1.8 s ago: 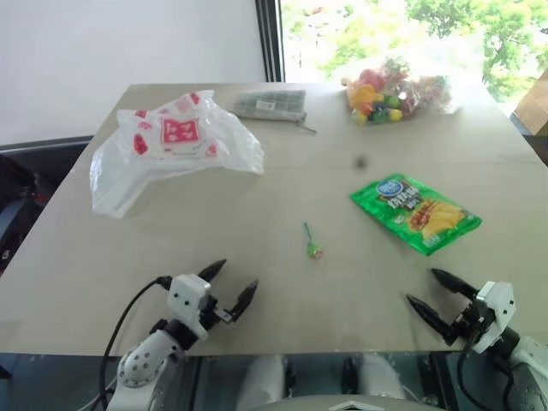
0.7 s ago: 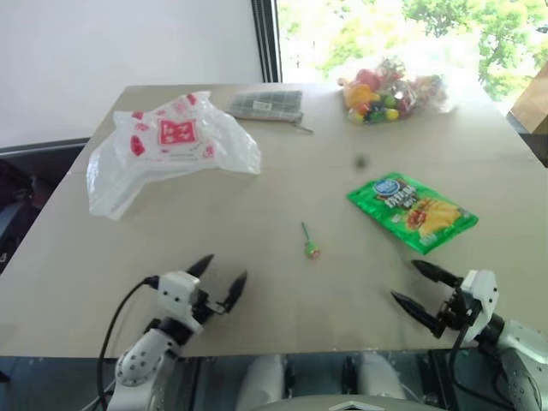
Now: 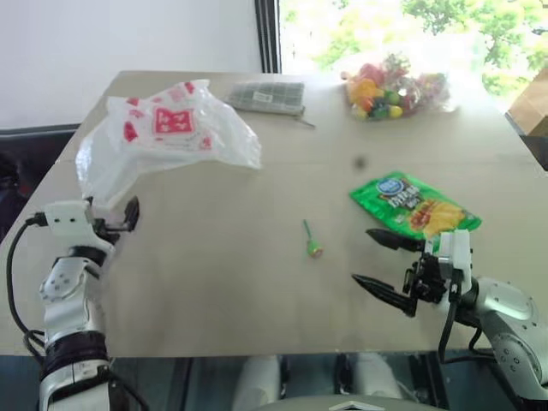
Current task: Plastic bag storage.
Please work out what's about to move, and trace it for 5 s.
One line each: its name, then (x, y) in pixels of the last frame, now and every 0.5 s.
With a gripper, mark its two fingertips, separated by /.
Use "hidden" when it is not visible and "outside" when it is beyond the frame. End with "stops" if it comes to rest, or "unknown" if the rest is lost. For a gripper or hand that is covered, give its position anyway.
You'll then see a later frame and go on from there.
white plastic bag with red print: (164, 137) (159, 131) (159, 130) (159, 129) (171, 134) (185, 140) (196, 146) (208, 160) (219, 176) (220, 182) (221, 181)
green lollipop: (313, 242) (311, 241) (311, 241) (311, 240) (308, 239) (305, 239) (306, 235) (302, 214) hidden hidden hidden
green snack pouch: (415, 212) (414, 211) (413, 211) (413, 211) (410, 209) (406, 206) (405, 205) stops
left gripper: (90, 197)/(136, 196) (77, 172)/(125, 173) (76, 178)/(118, 179) (75, 183)/(111, 186) (119, 182)/(144, 184) (180, 189)/(192, 191) (215, 192)/(218, 193) (236, 209)/(239, 211) (263, 239)/(265, 242) (265, 248)/(267, 251) (264, 241)/(267, 243)
right gripper: (351, 275)/(366, 231) (353, 270)/(370, 229) (352, 265)/(370, 225) (350, 260)/(371, 222) (331, 261)/(350, 224) (308, 262)/(325, 227) (298, 254)/(310, 229) (295, 226)/(303, 215) (267, 189)/(272, 179) (244, 173)/(257, 152) (289, 184)/(307, 151)

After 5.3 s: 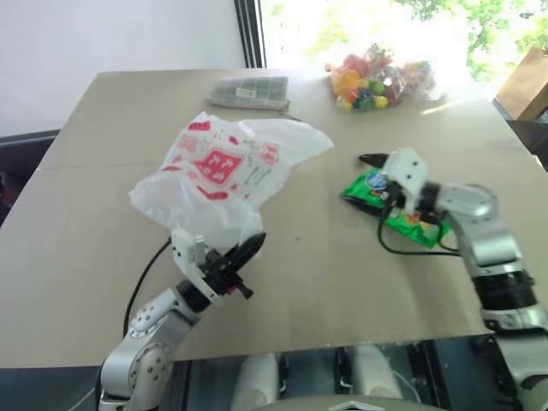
white plastic bag with red print: (223, 177) (231, 175) (230, 177) (228, 175) (226, 171) (224, 167) (223, 172) (221, 175) (219, 177) (220, 183) (223, 194)
green snack pouch: (404, 205) (411, 205) (406, 204) (386, 198) (341, 184) (329, 195) (311, 193) (294, 173) (281, 148) (261, 158) (243, 189)
left gripper: (264, 232)/(266, 235) (273, 231)/(276, 234) (279, 230)/(282, 233) (274, 223)/(277, 225) (265, 206)/(267, 208) (251, 192)/(254, 194) (258, 205)/(260, 207) (275, 211)/(277, 213) (293, 205)/(296, 208) (307, 214)/(310, 216) (300, 230)/(303, 233)
right gripper: (340, 195)/(358, 158) (409, 244)/(424, 202) (437, 230)/(451, 196) (401, 206)/(408, 184) (362, 188)/(363, 181) (350, 197)/(351, 191) (331, 192)/(332, 187) (313, 169)/(314, 164) (302, 142)/(303, 137) (281, 153)/(283, 136) (283, 181)/(291, 146)

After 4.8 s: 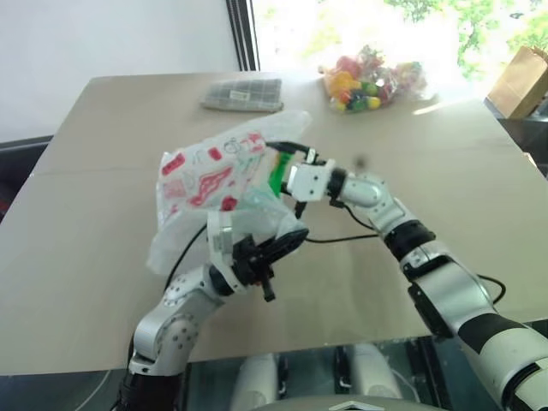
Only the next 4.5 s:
white plastic bag with red print: (224, 190) (220, 199) (217, 199) (211, 203) (217, 191) (262, 144) (290, 111) (313, 107) (324, 208) (319, 214)
green snack pouch: (242, 182) (244, 201) (241, 206) (236, 210) (241, 200) (276, 156) (305, 132) (332, 125) (336, 202) (331, 207)
left gripper: (307, 229)/(309, 231) (291, 233)/(294, 235) (278, 252)/(280, 255) (248, 266)/(251, 268) (222, 248)/(225, 249) (214, 167)/(218, 168) (194, 101)/(198, 103) (185, 89)/(190, 92) (223, 271)/(237, 282) (155, 264)/(187, 280)
right gripper: (261, 179)/(265, 144) (316, 183)/(329, 148) (297, 158)/(318, 126) (293, 151)/(312, 129) (310, 147)/(316, 141) (365, 105)/(370, 100) (402, 62)/(407, 58) (429, 77)/(433, 73) (413, 261)/(427, 239) (460, 263)/(479, 241)

